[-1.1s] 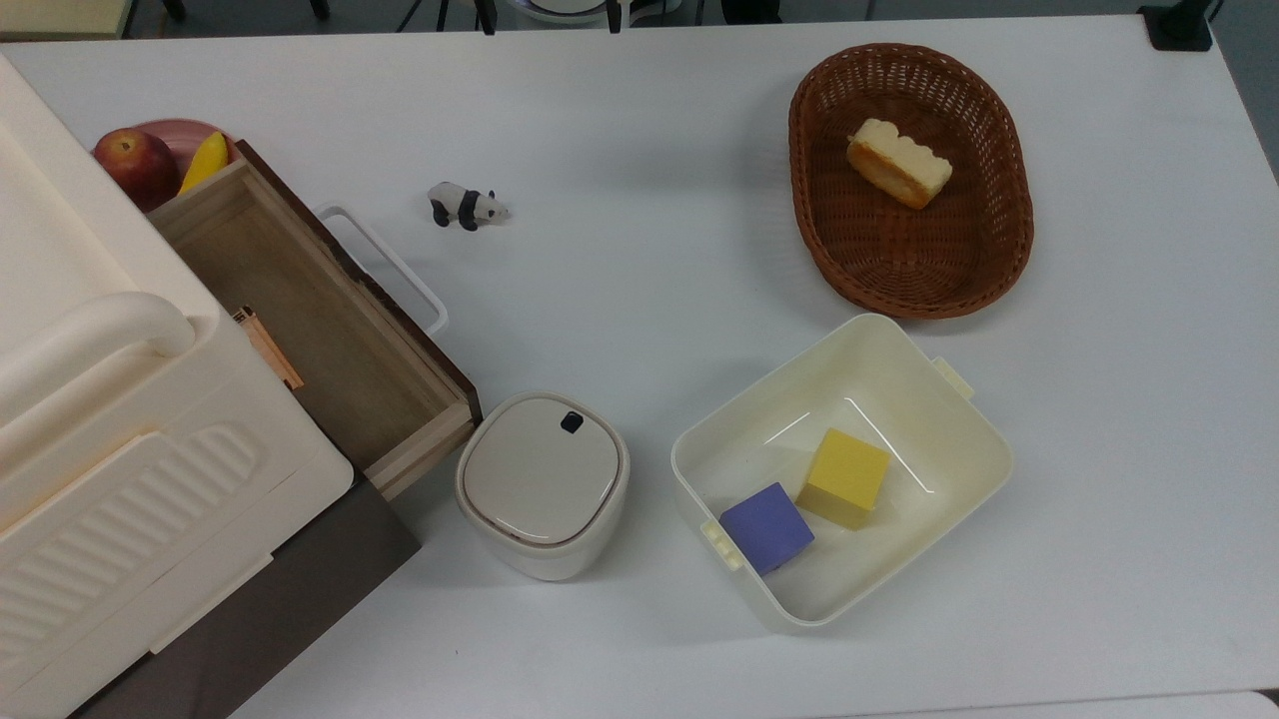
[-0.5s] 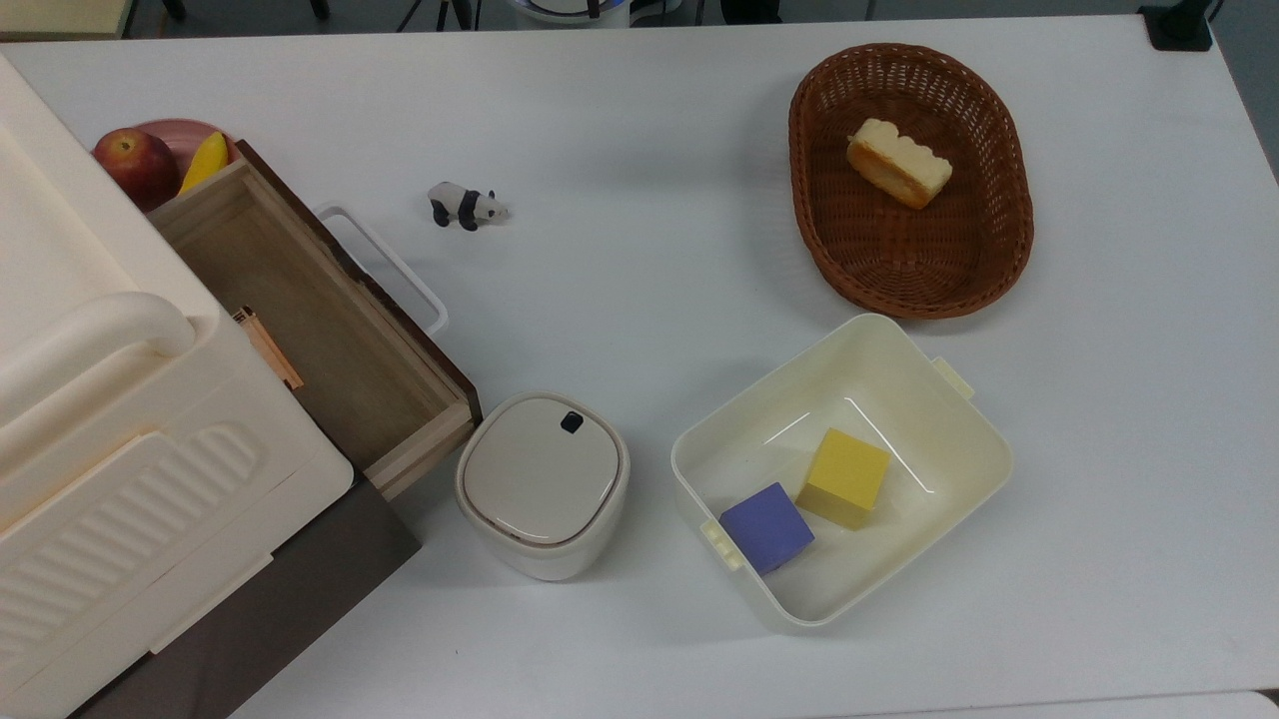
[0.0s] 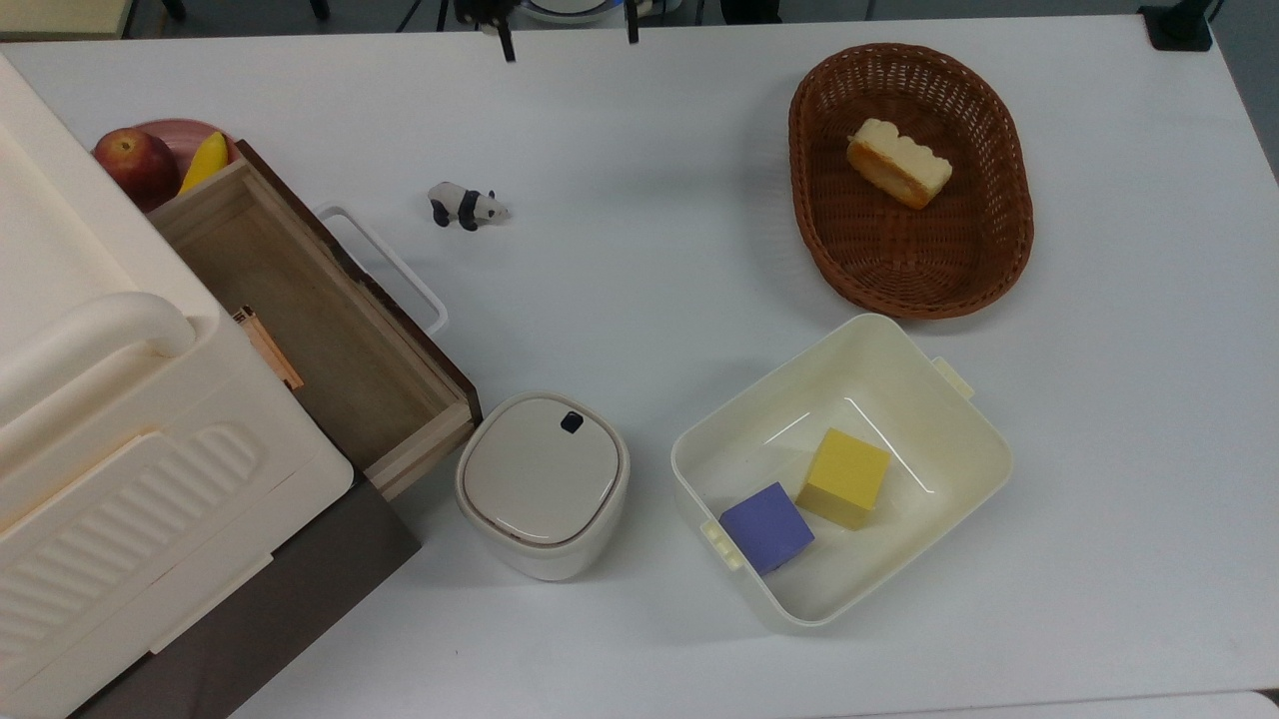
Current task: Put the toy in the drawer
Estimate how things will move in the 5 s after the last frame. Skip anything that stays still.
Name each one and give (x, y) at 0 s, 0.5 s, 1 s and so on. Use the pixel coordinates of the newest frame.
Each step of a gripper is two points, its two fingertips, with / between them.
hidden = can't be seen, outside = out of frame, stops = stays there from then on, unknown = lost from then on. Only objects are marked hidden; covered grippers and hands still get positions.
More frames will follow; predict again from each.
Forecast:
toy panda: (468, 206) (468, 206) (468, 206) (468, 206) (468, 206) (468, 206) (467, 206) (466, 207) (464, 215) (495, 238) (523, 243)
gripper: (513, 54)/(624, 35) (479, 137)/(546, 74) (456, 166)/(500, 96) (458, 189)/(492, 118) (456, 232)/(484, 161) (464, 244)/(488, 172) (459, 247)/(481, 177) (459, 232)/(469, 201) (456, 237)/(466, 207) (486, 258)/(507, 233) (510, 262)/(541, 242)

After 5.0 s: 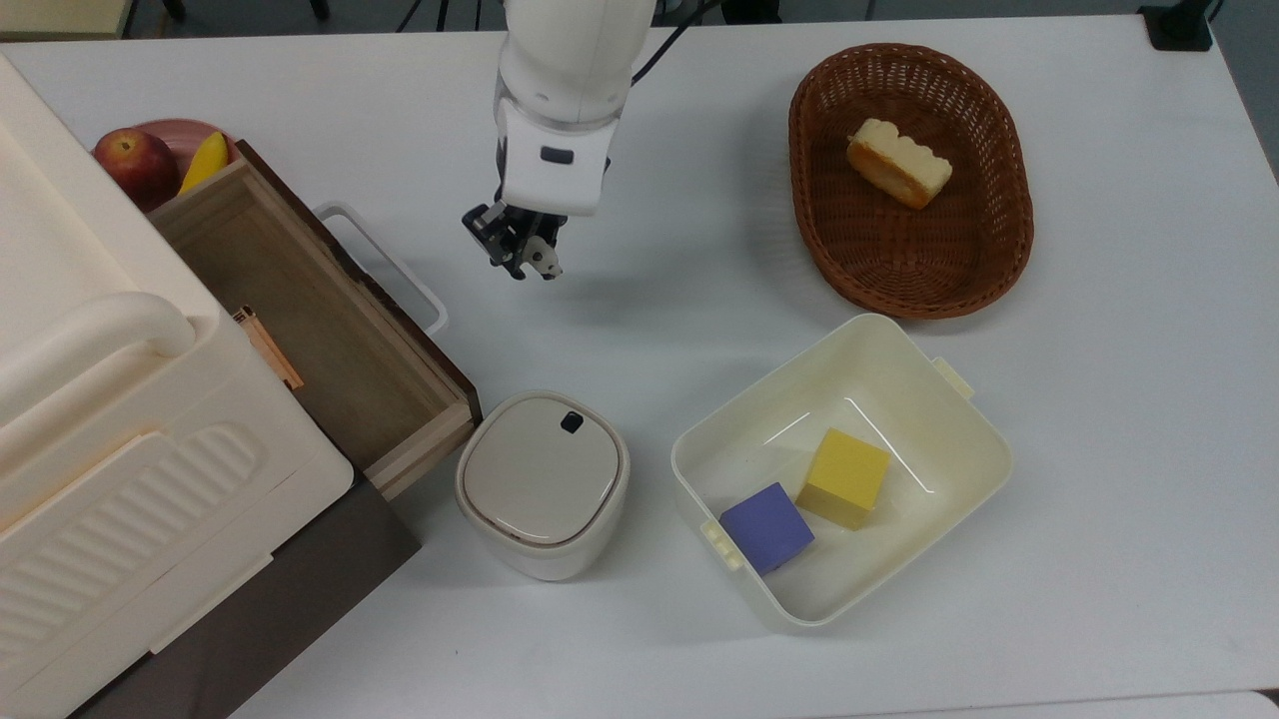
toy panda: (524, 244) (479, 232) (373, 220) (294, 222) (255, 240) (245, 253) (280, 309) (286, 330) stops
gripper: (510, 262)/(541, 242) (470, 240)/(513, 232) (342, 220)/(391, 218) (254, 222)/(306, 224) (221, 247)/(275, 251) (217, 254)/(270, 258) (219, 259)/(281, 263) (210, 254)/(295, 260) (323, 184)/(441, 193) (469, 139)/(584, 143) (470, 38)/(585, 41)

